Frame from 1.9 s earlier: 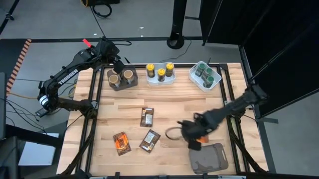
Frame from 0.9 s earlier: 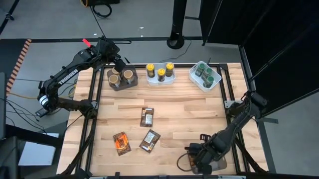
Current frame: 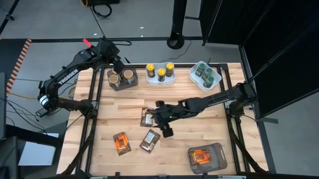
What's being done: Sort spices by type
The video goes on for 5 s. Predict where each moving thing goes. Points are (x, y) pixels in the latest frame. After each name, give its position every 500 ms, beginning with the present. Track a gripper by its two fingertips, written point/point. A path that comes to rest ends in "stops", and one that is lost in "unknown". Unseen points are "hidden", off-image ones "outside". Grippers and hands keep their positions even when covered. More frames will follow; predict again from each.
brown seasoning packet with white label: (150, 141) (150, 141) (150, 140) hidden (179, 136) (197, 154) (201, 156) stops
robot's right gripper: (153, 128)/(151, 120) (147, 147)/(140, 137) (151, 149)/(145, 139) (152, 140)/(151, 139) (172, 132)/(171, 130) (205, 152)/(205, 151) (209, 161)/(210, 155) (182, 145)/(183, 138) (147, 121)/(148, 108) (143, 115)/(146, 104) (147, 116)/(149, 106)

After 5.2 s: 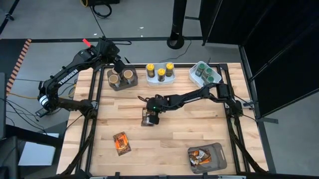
brown seasoning packet with white label: (148, 117) (149, 116) (153, 126) hidden hidden hidden hidden (214, 158) stops
robot's left gripper: (113, 54)/(121, 61) (113, 54)/(121, 61) (113, 54)/(121, 61) (113, 54)/(121, 61) (114, 52)/(122, 60) (114, 52)/(122, 60) (114, 52)/(122, 60) (114, 59)/(121, 68) (118, 91)/(120, 100) (115, 112)/(118, 120) (116, 124)/(119, 133)
robot's right gripper: (148, 116)/(151, 106) (149, 115)/(149, 114) (153, 123)/(154, 122) (200, 146)/(200, 146) (219, 152)/(219, 151) (217, 158)/(218, 155) (215, 156)/(216, 152) (195, 150)/(197, 142) (185, 136)/(187, 127) (188, 137)/(189, 129) (189, 136)/(190, 128)

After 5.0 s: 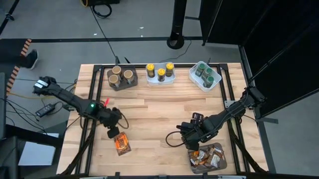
orange and brown seasoning packet: (122, 144) (123, 144) (125, 146) (130, 146) (130, 146) (135, 142) (143, 136) (154, 125) (169, 113) (189, 127) (207, 147)
robot's left gripper: (116, 124)/(119, 133) (120, 129)/(123, 138) (123, 135)/(124, 136) (130, 134)/(130, 134) (125, 133)/(126, 137) (124, 134)/(126, 143) (128, 139)/(128, 139) (149, 117)/(149, 117) (164, 104)/(164, 104) (181, 119)/(181, 119) (201, 143)/(201, 143)
robot's right gripper: (189, 136)/(190, 128) (189, 136)/(191, 128) (191, 138)/(193, 131) (199, 139)/(200, 133) (199, 140)/(201, 131) (202, 141)/(204, 131) (206, 135)/(208, 127) (210, 123)/(212, 118) (209, 115)/(210, 112) (206, 107)/(207, 106) (206, 107)/(206, 106)

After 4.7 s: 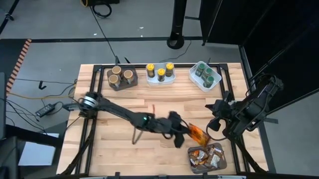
orange and brown seasoning packet: (199, 135) (212, 154) (208, 160) (206, 160) stops
robot's left gripper: (190, 129)/(190, 129) (205, 148)/(205, 148) (203, 151)/(203, 152) (203, 152)/(203, 156) (162, 95)/(162, 96) (133, 100)/(133, 101) (119, 101)/(119, 102) (110, 101)/(110, 101) (99, 120)/(99, 120) (115, 118)/(114, 118) (112, 117)/(112, 118)
robot's right gripper: (206, 106)/(206, 106) (206, 107)/(206, 106) (206, 109)/(206, 109) (207, 110)/(207, 109) (222, 93)/(222, 92) (221, 105)/(220, 105) (222, 110)/(222, 110) (231, 130)/(230, 129) (271, 148)/(270, 147) (252, 147)/(251, 147) (234, 121)/(234, 120)

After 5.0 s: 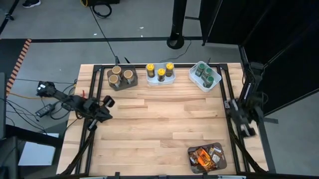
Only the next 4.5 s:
robot's left gripper: (112, 117)/(112, 118) (105, 113)/(105, 113) (112, 116)/(112, 116) (114, 113)/(114, 113) (115, 108)/(115, 108) (120, 109)/(120, 109) (118, 121)/(118, 121) stops
robot's right gripper: (234, 121)/(234, 120) (231, 85)/(231, 84) (230, 140)/(229, 139) (222, 129)/(221, 127) (199, 110)/(199, 109) (198, 105)/(198, 104) (197, 109)/(197, 108) stops

